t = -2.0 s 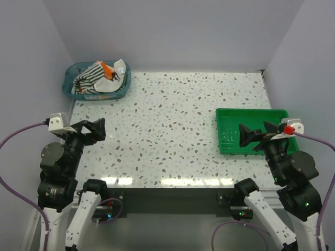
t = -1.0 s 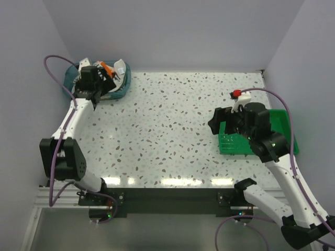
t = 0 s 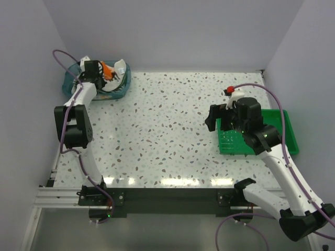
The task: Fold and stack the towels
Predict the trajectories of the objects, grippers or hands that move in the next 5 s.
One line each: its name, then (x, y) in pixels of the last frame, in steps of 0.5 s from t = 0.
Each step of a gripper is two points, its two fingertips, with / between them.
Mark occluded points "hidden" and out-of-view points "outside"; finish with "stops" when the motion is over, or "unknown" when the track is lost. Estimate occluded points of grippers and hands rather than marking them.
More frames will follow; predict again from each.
green and white striped towel: (100, 79) (88, 60) (83, 43) (118, 73) (167, 125) (188, 163) (187, 163) (186, 161) (183, 160) (175, 161) (175, 157)
robot's left gripper: (100, 85)/(100, 85) (61, 23)/(61, 23) outside outside (179, 94)/(179, 94) (176, 151)/(188, 161) (156, 146)/(166, 146) (149, 151)/(153, 151) (140, 132)/(144, 131) (136, 113)/(149, 115) (127, 121)/(139, 119)
robot's right gripper: (206, 120)/(224, 116) (207, 118)/(226, 114) (209, 117)/(228, 113) (210, 114)/(229, 110) (216, 114)/(236, 111) (210, 117)/(229, 114) (200, 127)/(215, 124) (194, 140)/(203, 138) (187, 162)/(195, 159) (172, 150)/(181, 145) (181, 112)/(188, 111)

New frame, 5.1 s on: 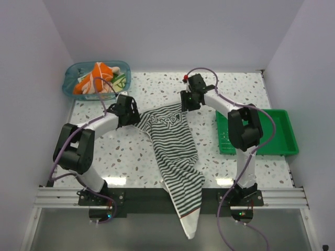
green and white striped towel: (175, 156) (175, 156) (175, 156) (175, 156) (175, 156) (173, 152) (166, 120) (159, 67) (166, 75) (170, 94) (172, 116)
robot's left gripper: (125, 123)/(138, 120) (123, 122)/(134, 119) (123, 122)/(134, 118) (123, 122)/(134, 119) (124, 122)/(132, 120) (130, 117)/(130, 117) (130, 67)/(130, 67) (110, 27)/(110, 27) (93, 32)/(93, 32) (123, 15)/(123, 15) (141, 62)/(141, 62)
robot's right gripper: (182, 111)/(188, 110) (179, 100)/(184, 99) (180, 101)/(185, 100) (180, 102)/(181, 102) (180, 102)/(180, 102) (183, 105)/(183, 105) (193, 71)/(193, 71) (220, 38)/(220, 38) (243, 37)/(243, 37) (222, 15)/(222, 15) (203, 56)/(203, 56)

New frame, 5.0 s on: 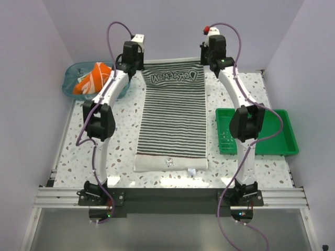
green and white striped towel: (172, 117) (173, 124) (173, 129) (173, 136) (173, 140) (173, 141) (173, 142) (173, 136) (173, 126) (172, 121) (172, 122)
robot's left gripper: (141, 63)/(141, 63) (142, 84)/(142, 84) (139, 82)/(139, 82) (137, 118)/(137, 118) (134, 127)/(134, 127) (137, 148)/(137, 148) (138, 153)/(138, 153) (139, 149)/(139, 149) (140, 133)/(140, 133) (138, 116)/(138, 116) (137, 126)/(137, 126)
robot's right gripper: (203, 58)/(203, 58) (200, 83)/(200, 83) (206, 83)/(206, 83) (210, 118)/(210, 118) (209, 134)/(209, 134) (208, 152)/(208, 152) (206, 156)/(206, 156) (205, 153)/(205, 153) (204, 133)/(204, 133) (206, 118)/(206, 118) (208, 129)/(208, 129)

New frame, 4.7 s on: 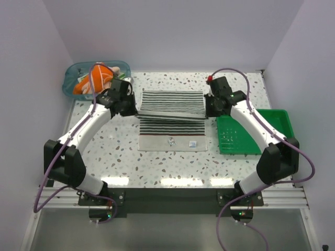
green and white striped towel: (172, 121) (172, 123) (173, 124) (173, 124) (173, 124) (173, 124) (174, 126) (174, 126) (174, 126) (172, 130) (172, 139)
robot's left gripper: (136, 114)/(136, 114) (138, 135)/(138, 135) (138, 144)/(140, 143) (129, 143)/(140, 142) (143, 130)/(151, 129) (146, 143)/(151, 143) (143, 149)/(149, 149) (141, 153)/(148, 153) (142, 145)/(148, 145) (140, 155)/(146, 154) (130, 160)/(143, 158)
robot's right gripper: (208, 116)/(208, 116) (207, 135)/(207, 135) (205, 142)/(207, 142) (207, 147)/(213, 147) (195, 131)/(203, 131) (191, 142)/(199, 141) (195, 147)/(202, 146) (198, 155)/(205, 155) (197, 148)/(202, 148) (196, 156)/(203, 156) (196, 163)/(207, 160)

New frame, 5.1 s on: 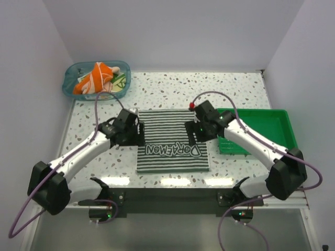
green and white striped towel: (172, 141) (172, 141) (172, 141) (172, 141) (172, 141) (172, 141) (172, 141) (172, 140) (172, 131) (173, 131) (173, 140)
robot's left gripper: (131, 144)/(144, 144) (134, 110)/(144, 114) (138, 107)/(146, 112) (141, 105)/(147, 111) (141, 109)/(147, 114) (142, 110)/(146, 114) (142, 111)/(144, 113) (143, 112)/(143, 112) (140, 103)/(140, 103) (137, 108)/(137, 108) (136, 128)/(136, 128)
robot's right gripper: (191, 144)/(203, 140) (195, 115)/(204, 110) (197, 109)/(202, 104) (198, 112)/(202, 108) (200, 112)/(200, 112) (200, 112)/(200, 112) (200, 112)/(200, 112) (200, 112)/(200, 112) (198, 98)/(198, 98) (202, 102)/(202, 102) (204, 127)/(204, 127)

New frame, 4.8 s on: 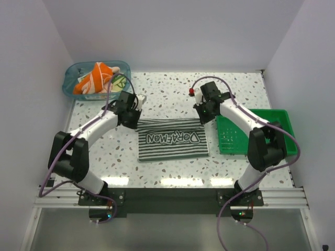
green and white striped towel: (173, 140) (173, 142) (173, 145) (173, 146) (173, 142) (173, 139) (173, 140) (174, 140) (175, 141) (175, 142) (166, 140)
robot's left gripper: (136, 127)/(136, 127) (138, 134)/(138, 134) (139, 139)/(139, 139) (139, 151)/(139, 151) (140, 148)/(140, 148) (139, 139)/(139, 139) (139, 141)/(139, 141) (133, 146)/(141, 146) (140, 137)/(150, 137) (143, 154)/(148, 154) (132, 150)/(135, 149)
robot's right gripper: (202, 122)/(202, 122) (207, 131)/(207, 131) (209, 134)/(209, 134) (207, 149)/(207, 149) (205, 143)/(205, 143) (208, 137)/(208, 137) (207, 145)/(207, 145) (206, 151)/(209, 150) (203, 143)/(209, 142) (203, 156)/(207, 156) (200, 154)/(205, 155)

